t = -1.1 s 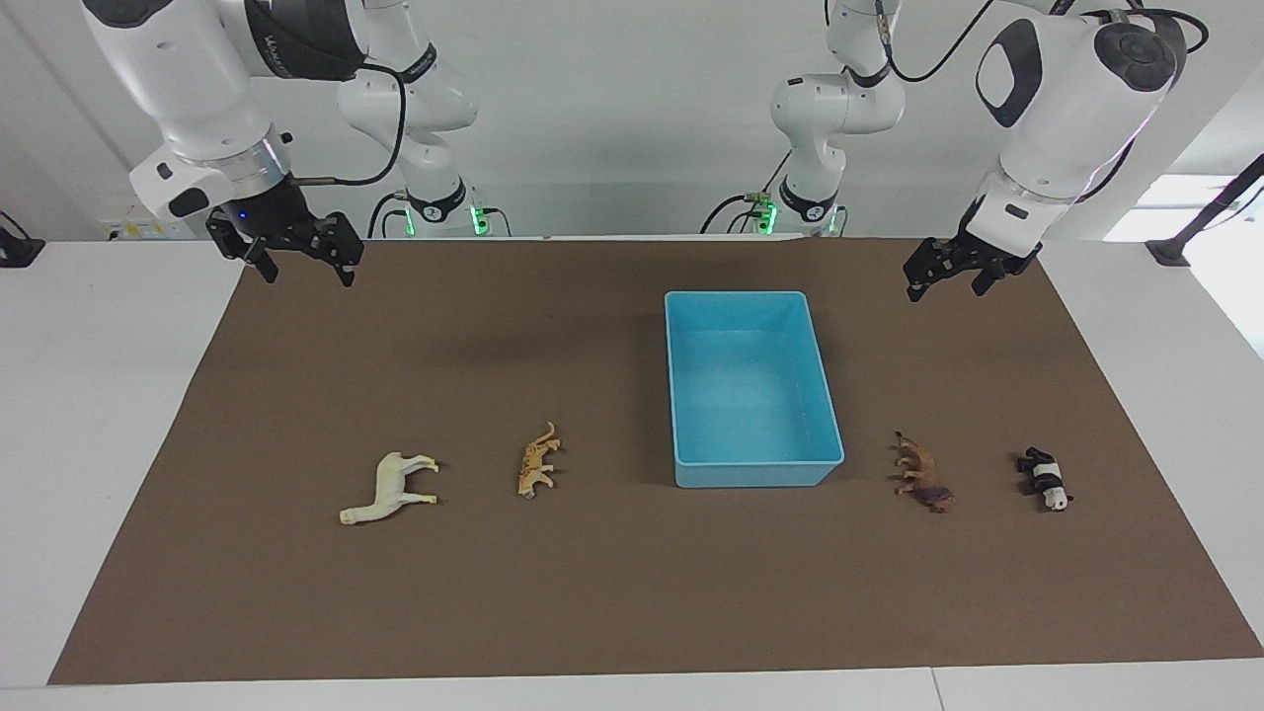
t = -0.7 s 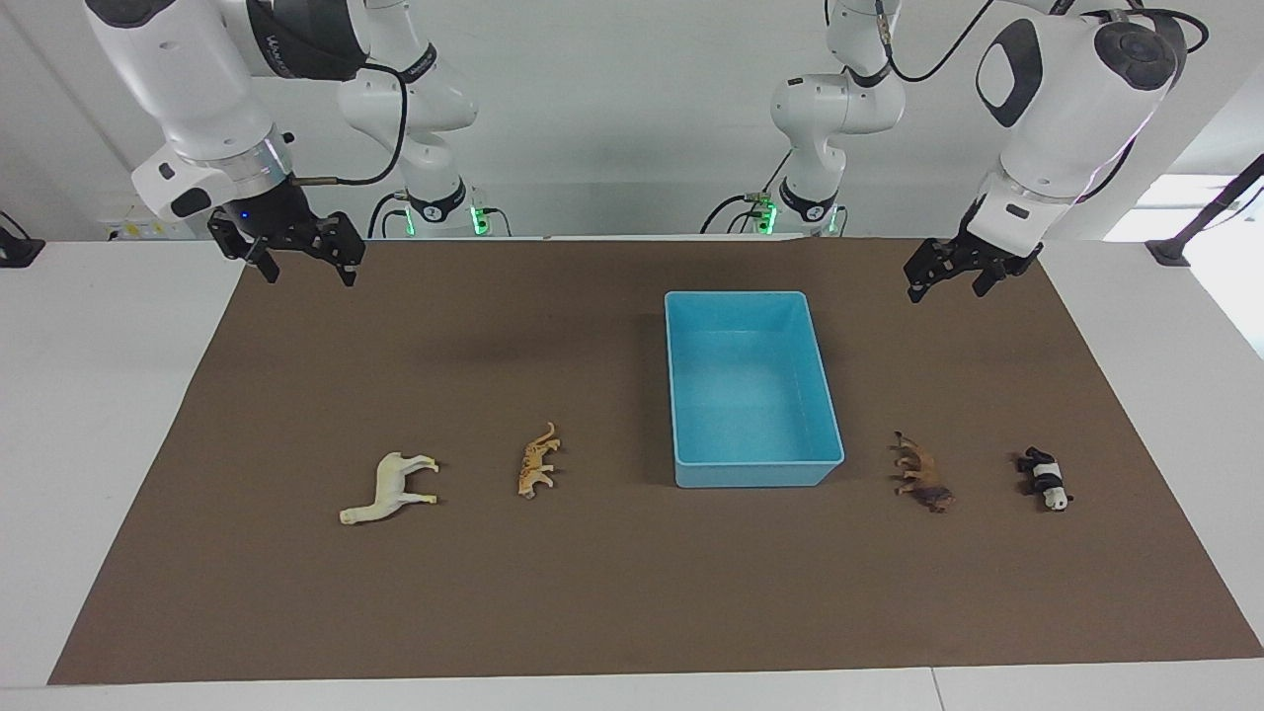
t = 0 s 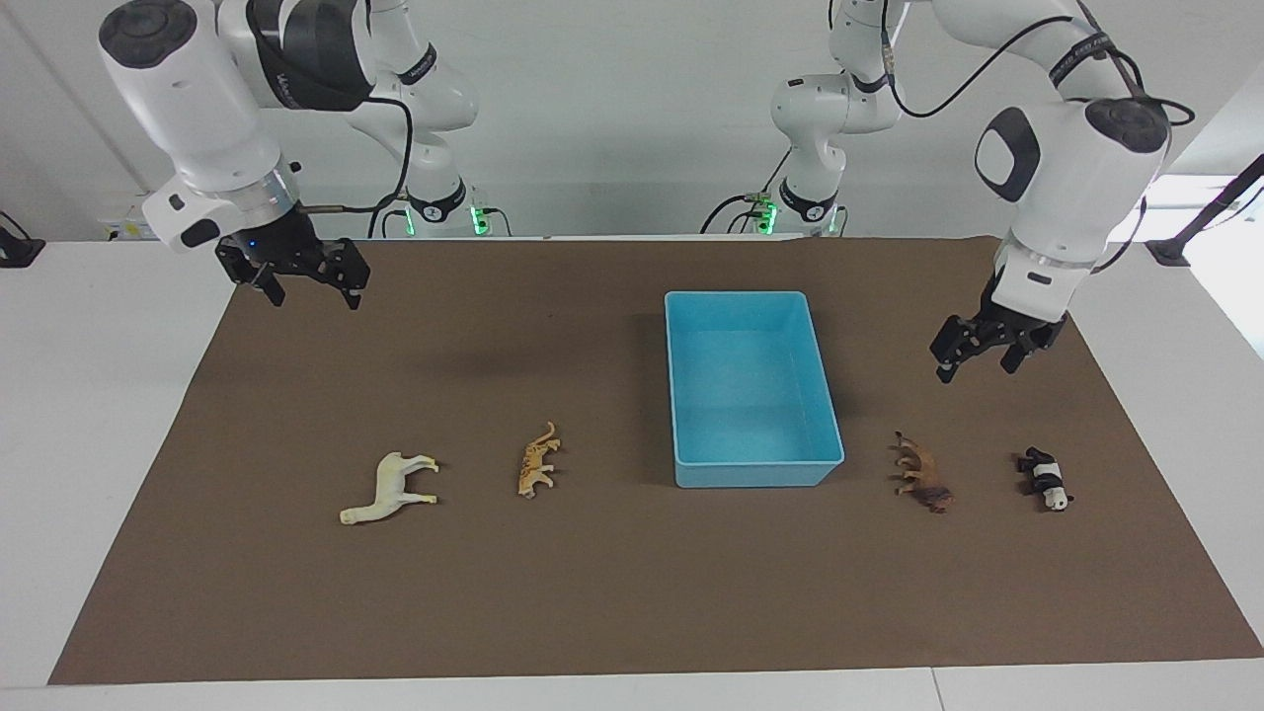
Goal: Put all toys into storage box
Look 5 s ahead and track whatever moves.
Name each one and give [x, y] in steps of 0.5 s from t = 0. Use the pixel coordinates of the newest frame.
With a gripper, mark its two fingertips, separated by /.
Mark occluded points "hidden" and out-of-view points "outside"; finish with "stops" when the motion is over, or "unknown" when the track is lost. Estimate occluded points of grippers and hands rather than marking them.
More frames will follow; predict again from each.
cream toy horse: [393, 488] [393, 488] [393, 488] [393, 488] [393, 488] [393, 488] [408, 477] [543, 411] [702, 362] [700, 395] [699, 407]
brown toy lion: [920, 476] [920, 476] [920, 476] [920, 476] [931, 440] [875, 405] [741, 405] stops
robot's left gripper: [949, 381]/[1008, 371] [932, 481]/[984, 470] [922, 504]/[967, 486] [924, 504]/[949, 492] [929, 474]/[948, 463] [777, 416]/[799, 405] [842, 400]/[890, 382] [1054, 442]/[1109, 431] [1057, 500]/[1112, 488] [1056, 511]/[1094, 503] [1049, 508]/[1068, 503]
robot's right gripper: [282, 303]/[352, 306] [322, 420]/[390, 417] [347, 483]/[411, 479] [357, 501]/[419, 496] [357, 499]/[418, 490] [373, 504]/[410, 498] [378, 497]/[409, 492] [546, 402]/[580, 400] [714, 379]/[745, 374] [679, 344]/[739, 352] [558, 429]/[620, 432]

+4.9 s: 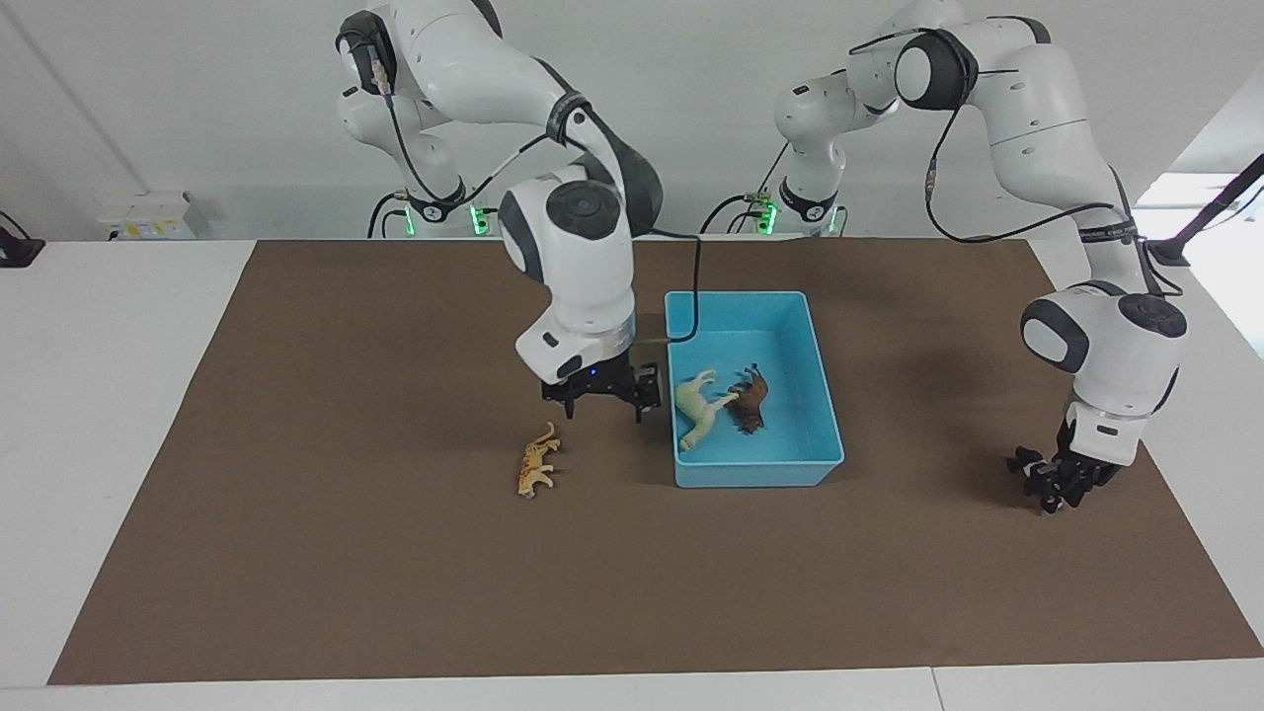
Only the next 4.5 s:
orange toy tiger: [535, 462] [535, 462] [535, 462] [532, 467] [537, 468] [686, 398] [726, 394] [731, 405] stops
black and white toy panda: [1039, 476] [998, 439] [877, 402] [811, 429] [749, 454] stops
robot's left gripper: [1053, 508]/[1073, 503] [1016, 475]/[1034, 465] [787, 425]/[805, 414] [767, 406]/[797, 388] [867, 362]/[914, 339] [915, 292]/[972, 282] [900, 290]/[960, 282] [903, 289]/[964, 284] [901, 291]/[963, 287] [918, 284]/[980, 278]
robot's right gripper: [572, 415]/[635, 420] [507, 466]/[566, 465] [504, 472]/[560, 470] [510, 476]/[547, 475] [527, 466]/[547, 465] [695, 376]/[718, 374] [698, 380]/[739, 378] [592, 381]/[660, 379] [333, 426]/[406, 423] [251, 289]/[327, 287]

